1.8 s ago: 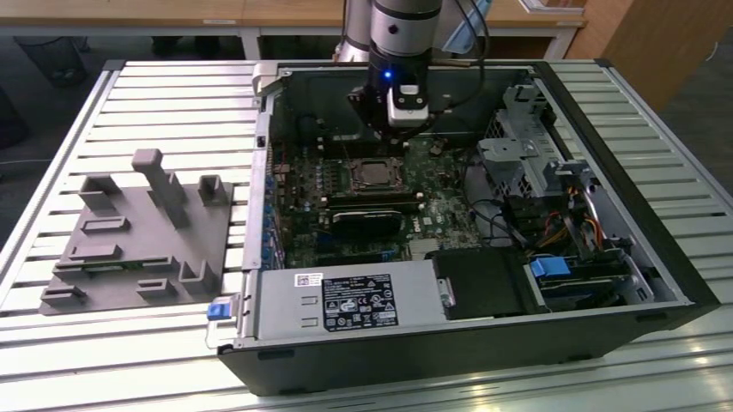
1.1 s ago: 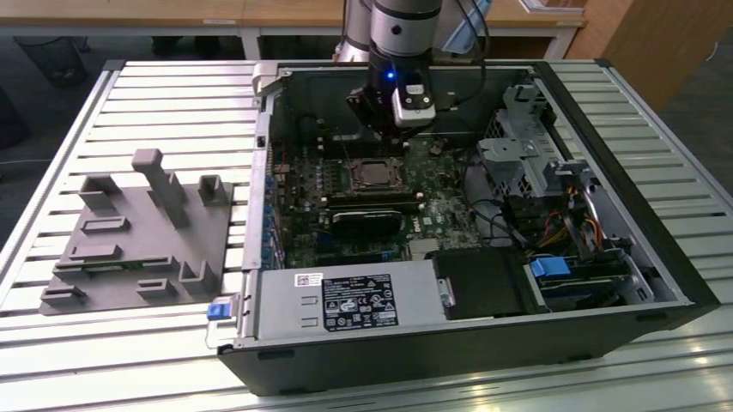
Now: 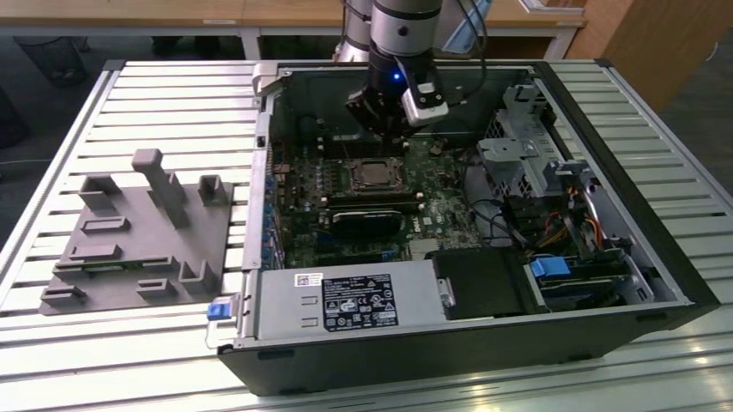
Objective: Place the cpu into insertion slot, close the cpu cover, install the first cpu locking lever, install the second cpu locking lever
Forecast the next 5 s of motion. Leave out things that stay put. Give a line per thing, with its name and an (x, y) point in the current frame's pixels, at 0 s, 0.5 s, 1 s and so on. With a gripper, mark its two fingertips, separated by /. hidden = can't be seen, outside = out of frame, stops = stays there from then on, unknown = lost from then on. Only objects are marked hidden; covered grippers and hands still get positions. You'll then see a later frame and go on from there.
gripper: (393, 173)/(392, 173) (393, 173)/(393, 173) (394, 172)/(393, 172) (394, 170)/(394, 170) (394, 170)/(393, 170) (393, 170)/(393, 170) (388, 170)/(387, 170) (386, 170)/(386, 170) (387, 167)/(386, 167) (383, 167)/(383, 167) (377, 167)/(376, 167)

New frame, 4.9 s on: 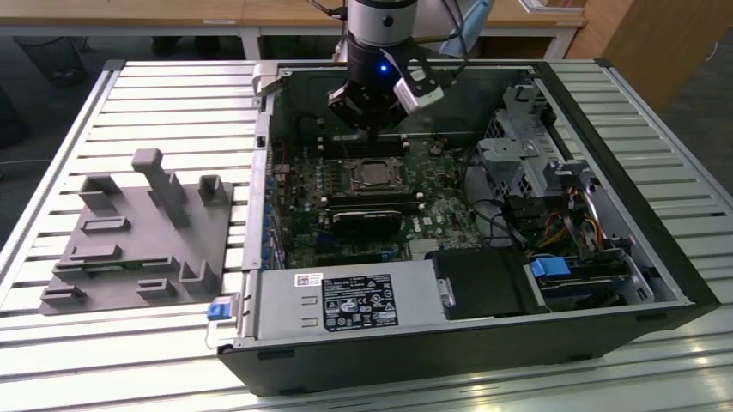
gripper: (378, 167)/(377, 167) (374, 168)/(373, 168) (370, 168)/(369, 168) (368, 168)/(367, 168) (365, 169)/(365, 169) (359, 169)/(359, 169) (356, 170)/(355, 170) (352, 170)/(352, 170) (346, 171)/(346, 171) (340, 171)/(339, 171) (338, 168)/(338, 169)

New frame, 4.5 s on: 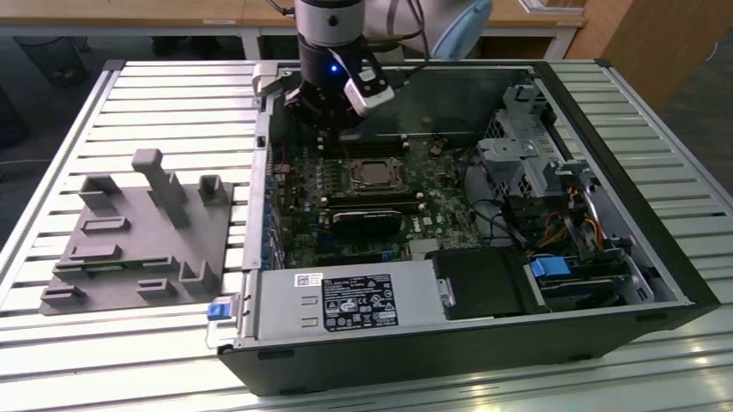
metal cpu locking lever: (345, 149) (345, 149) (345, 149) (345, 149) (346, 149) (350, 149) (356, 149) (361, 149) stops
gripper: (340, 171)/(339, 171) (338, 168)/(338, 169) (338, 167)/(337, 167) (337, 164)/(337, 164) (338, 162)/(338, 162) (344, 161)/(343, 161) (354, 160)/(353, 160) (360, 160)/(360, 160) stops

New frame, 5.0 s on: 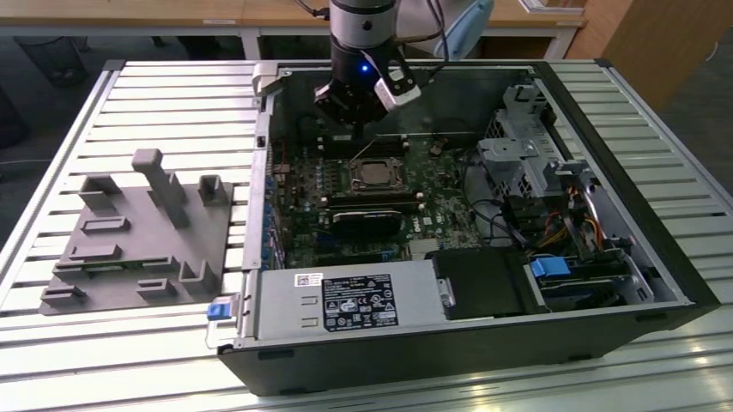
gripper: (363, 159)/(362, 159) (365, 161)/(364, 161) (370, 161)/(369, 161) (373, 161)/(372, 161) (377, 163)/(376, 163) (381, 164)/(381, 164) (383, 165)/(382, 165) (384, 167)/(384, 167) (386, 169)/(386, 169) stops

